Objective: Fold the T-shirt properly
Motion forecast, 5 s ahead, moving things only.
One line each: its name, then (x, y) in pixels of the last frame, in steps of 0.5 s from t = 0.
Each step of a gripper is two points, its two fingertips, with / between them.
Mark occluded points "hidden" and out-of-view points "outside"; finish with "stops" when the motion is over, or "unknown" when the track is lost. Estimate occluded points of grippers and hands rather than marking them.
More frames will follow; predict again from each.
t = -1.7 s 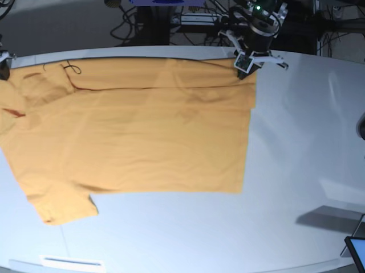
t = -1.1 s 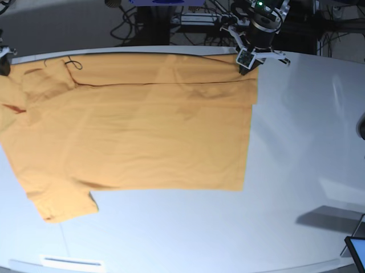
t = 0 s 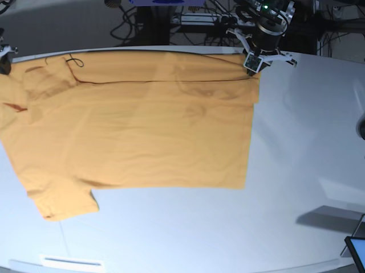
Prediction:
orange T-shirt: (123, 125) (119, 122) (116, 120) stops
robot's left gripper: (251, 70)/(251, 70) (253, 72)/(253, 72) (254, 78)/(254, 78) (251, 79)/(251, 79) (254, 96)/(248, 93) (259, 108)/(251, 105) (258, 111)/(250, 108) (260, 124)/(252, 121) (253, 136)/(244, 134) (250, 141)/(250, 141) (274, 152)/(273, 152)
robot's right gripper: (10, 68)/(10, 68) (10, 68)/(10, 68) (5, 49)/(4, 49) (6, 55)/(3, 55) (5, 74)/outside (3, 71)/outside outside outside outside outside outside

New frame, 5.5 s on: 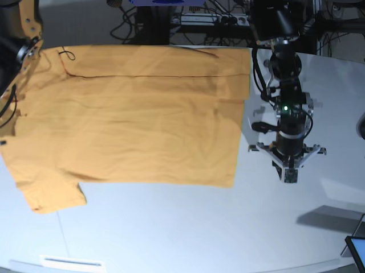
robot's left gripper: (280, 173)/(280, 173) (280, 178)/(274, 178) (281, 180)/(275, 180) (285, 174)/(278, 174) (286, 171)/(280, 171) (285, 169)/(279, 168) (286, 167)/(280, 167) (285, 162)/(279, 162) (291, 162)/(285, 162) (292, 160)/(286, 159) (292, 157)/(286, 157)
robot's right gripper: outside (9, 183)/(2, 184) (29, 191)/(7, 193) (15, 201)/outside (24, 200)/(7, 195) (31, 190)/(14, 186) (29, 183)/(13, 179) (22, 176)/(6, 172) (22, 176)/(5, 172) (14, 173)/outside (19, 171)/(3, 166)

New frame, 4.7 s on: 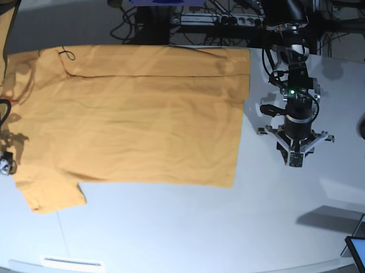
orange T-shirt: (115, 119) (115, 119) (115, 119) (115, 119) (115, 119) (115, 119) (116, 119) (120, 119) (125, 119) stops
robot's left gripper: (292, 160)/(286, 159) (292, 157)/(285, 157) (284, 157)/(282, 157) (270, 158)/(270, 158) (237, 156)/(237, 156) (236, 140)/(236, 140) (232, 131)/(231, 131) (240, 130)/(240, 129) (250, 130)/(250, 130) (269, 131)/(269, 131) (267, 133)/(267, 133)
robot's right gripper: (14, 172)/outside (21, 171)/(5, 167) (11, 172)/(4, 170) outside outside (2, 135)/(1, 135) (12, 129)/(12, 129) (16, 128)/(16, 128) (27, 127)/(27, 127) (40, 129)/(40, 129) (26, 131)/(25, 131)

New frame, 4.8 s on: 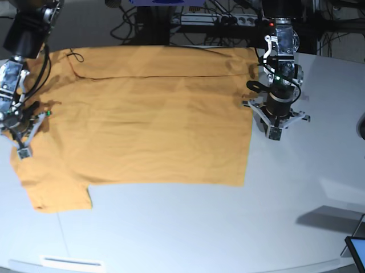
orange T-shirt: (127, 119) (126, 120) (125, 120) (126, 120) (129, 120) (135, 120) (145, 120) (165, 122) stops
robot's left gripper: (267, 132)/(267, 132) (269, 138)/(269, 138) (231, 136)/(231, 136) (221, 134)/(221, 134) (240, 132)/(240, 132) (247, 131)/(247, 131) (257, 131)/(257, 131) (275, 133)/(275, 133) (263, 141)/(262, 141) (288, 136)/(286, 136) (299, 141)/(284, 140)
robot's right gripper: (31, 131)/(31, 131) (21, 133)/(21, 133) (20, 133)/(20, 133) (20, 133)/(20, 133) (22, 132)/(22, 132) (27, 130)/(27, 130) (29, 131)/(24, 132) (41, 136)/(36, 137) (41, 136)/(36, 138) (39, 148)/(34, 149) (44, 154)/(31, 160)

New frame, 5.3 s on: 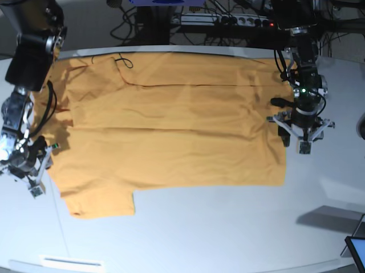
robot's left gripper: (299, 144)/(283, 143) (300, 147)/(284, 146) (300, 150)/(284, 149) (300, 150)/(284, 148) (300, 148)/(284, 147) (302, 148)/(286, 147) (302, 149)/(286, 148) (299, 155)/(284, 156) (300, 173)/(283, 174) (308, 184)/(294, 190) (291, 181)/(278, 186)
robot's right gripper: (46, 166)/(33, 171) (52, 170)/(39, 174) (56, 179)/(43, 182) (59, 175)/(47, 178) (60, 174)/(46, 177) (62, 173)/(48, 176) (57, 175)/(55, 175) stops

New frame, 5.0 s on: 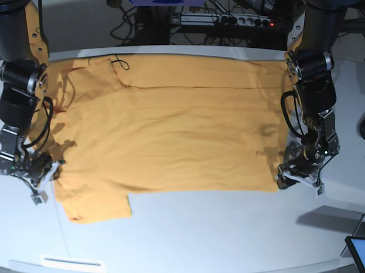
orange T-shirt: (162, 127) (162, 127) (161, 127) (160, 127) (159, 127) (159, 128) (156, 130) (153, 131) (152, 129) (152, 122) (152, 115)
robot's left gripper: (291, 181)/(278, 186) (278, 182)/(263, 186) (271, 183)/(257, 187) (264, 181)/(263, 181) (270, 178)/(270, 178) (271, 190)/(271, 190) (272, 190)/(271, 190) (272, 196)/(271, 196) (273, 187)/(272, 187) (272, 174)/(271, 174) (272, 156)/(271, 156)
robot's right gripper: (57, 173)/(55, 173) (57, 173)/(55, 173) (55, 172)/(53, 172) (55, 172)/(53, 172) (51, 170)/(50, 170) (49, 168)/(47, 168) (43, 178)/(42, 179) (33, 185)/(32, 185) (26, 175)/(25, 176) (21, 166)/(19, 166) (18, 155)/(16, 155)

